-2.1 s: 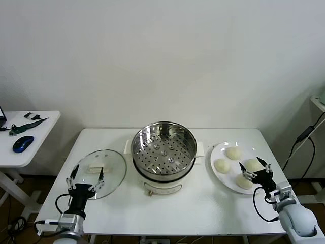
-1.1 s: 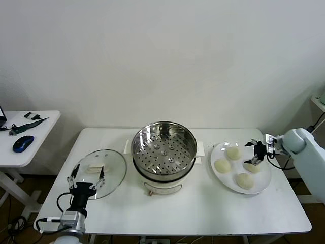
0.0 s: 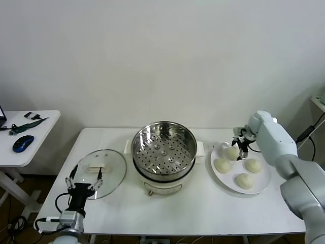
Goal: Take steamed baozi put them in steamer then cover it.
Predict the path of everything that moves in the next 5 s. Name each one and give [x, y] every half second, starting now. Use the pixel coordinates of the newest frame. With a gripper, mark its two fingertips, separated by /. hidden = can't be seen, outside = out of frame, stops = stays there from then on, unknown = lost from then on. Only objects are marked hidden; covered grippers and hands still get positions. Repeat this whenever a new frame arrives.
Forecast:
white baozi: [234, 153] [233, 145] [232, 137] [231, 129] [200, 118] [173, 125] [165, 135] [165, 138] stops
robot's right gripper: [234, 149]/[238, 163] [233, 150]/[237, 162] [234, 146]/[238, 157] [224, 121]/[232, 132] [187, 112]/[200, 120] [161, 128]/[176, 132] [159, 138]/[174, 140] [158, 140]/[176, 141] [166, 124]/[184, 130] [209, 123]/[218, 140] [228, 150]/[233, 166]

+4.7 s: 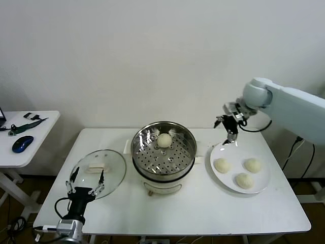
white baozi: [222, 165] [222, 165] [222, 165] [222, 165] [222, 165] [223, 148] [196, 143] [168, 138] [155, 141] [152, 150] [150, 155]
robot's left gripper: [79, 167]/[103, 169] [77, 168]/[101, 171] [76, 170]/[100, 173] [76, 171]/[100, 174] [77, 172]/[100, 175] [78, 172]/[102, 174] [83, 171]/[106, 175] stops
robot's right gripper: [220, 135]/[227, 152] [230, 155]/[235, 171] [227, 157]/[231, 172] [223, 159]/[226, 175] [222, 160]/[225, 173] [222, 138]/[225, 150] [196, 111]/[199, 124] [161, 125]/[165, 138] [149, 144]/[154, 157] [148, 146]/[154, 162] [165, 133]/[172, 150]

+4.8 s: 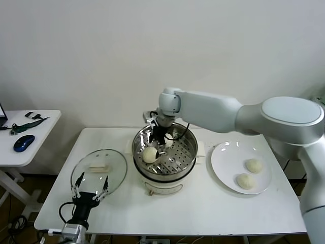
white baozi: [245, 181] [245, 181] [245, 181] [245, 181] [245, 181] [244, 179] [233, 163] [214, 137] [184, 142] [170, 160] [169, 164]
robot's left gripper: [84, 172]/[107, 175] [82, 173]/[105, 177] [80, 174]/[103, 177] [78, 176]/[102, 179] [78, 178]/[101, 181] [78, 178]/[101, 182] [78, 179]/[102, 182] [81, 180]/[104, 184] [80, 179]/[103, 183] [76, 177]/[99, 181] [77, 177]/[100, 180]
robot's right gripper: [154, 141]/[160, 157] [189, 130]/[197, 147] [225, 153]/[232, 170] [238, 170]/[245, 187] [245, 173]/[252, 190] [244, 173]/[250, 188] [237, 155]/[246, 168] [209, 129]/[224, 138] [172, 141]/[189, 146] [162, 161]/[179, 161] [159, 163]/[179, 162]

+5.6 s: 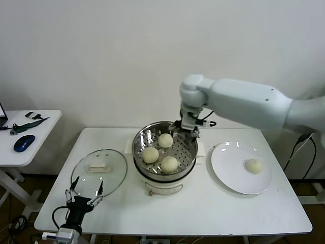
white baozi: [253, 166] [253, 166] [253, 166] [253, 165] [252, 162] [252, 159] [241, 143] [208, 123] [186, 131] [180, 142] [179, 150]
robot's left gripper: [79, 176]/[102, 180] [79, 175]/[102, 180] [80, 176]/[103, 181] [80, 177]/[103, 182] [81, 178]/[103, 182] [80, 178]/[103, 182] [84, 178]/[106, 182] [90, 176]/[112, 182] [89, 174]/[112, 180] stops
robot's right gripper: [177, 136]/[196, 142] [223, 132]/[233, 148] [248, 151]/[255, 167] [254, 158]/[260, 174] [254, 159]/[260, 175] [254, 162]/[258, 174] [241, 137]/[245, 149] [207, 113]/[210, 126] [183, 127]/[187, 139] [179, 140]/[182, 152] [179, 142]/[183, 158]

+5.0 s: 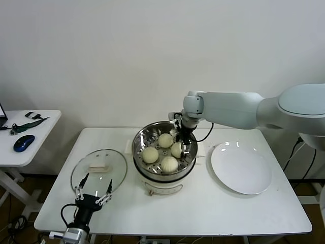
robot's left gripper: [89, 173]/[112, 179] [89, 172]/[112, 178] [86, 169]/[109, 175] [78, 162]/[102, 168] [76, 156]/[98, 165] [88, 157]/[100, 170] [100, 158]/[106, 170] [97, 155]/[101, 168] [95, 150]/[97, 162] [98, 153]/[100, 160] [97, 154]/[97, 155]
robot's right gripper: [179, 142]/[183, 158] [180, 134]/[184, 150] [180, 111]/[179, 129] [193, 106]/[183, 122] [212, 111]/[197, 123] [232, 129]/[214, 136] [247, 142]/[229, 147] [249, 147]/[231, 151] [249, 149]/[231, 154] [250, 151]/[232, 156] [251, 151]/[233, 157]

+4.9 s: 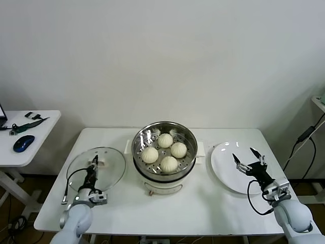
glass lid with white handle: [96, 171] [91, 162] [85, 152] [103, 146] [138, 144] [159, 144] [167, 145] [166, 146] stops
robot's left gripper: [97, 155]/[98, 156] [92, 147]/[92, 148] [84, 135]/[84, 136] [98, 126]/[99, 128] [137, 127]/[137, 128] [160, 126]/[160, 127] [167, 128]/[167, 129] [166, 130]/[166, 131] [165, 130]/[165, 131] [165, 131]/[165, 132] [164, 128]/[164, 135]
robot's right gripper: [251, 151]/[233, 157] [253, 151]/[235, 156] [253, 150]/[235, 156] [251, 150]/[234, 156] [255, 150]/[237, 156] [259, 152]/[241, 158] [260, 153]/[243, 159] stops

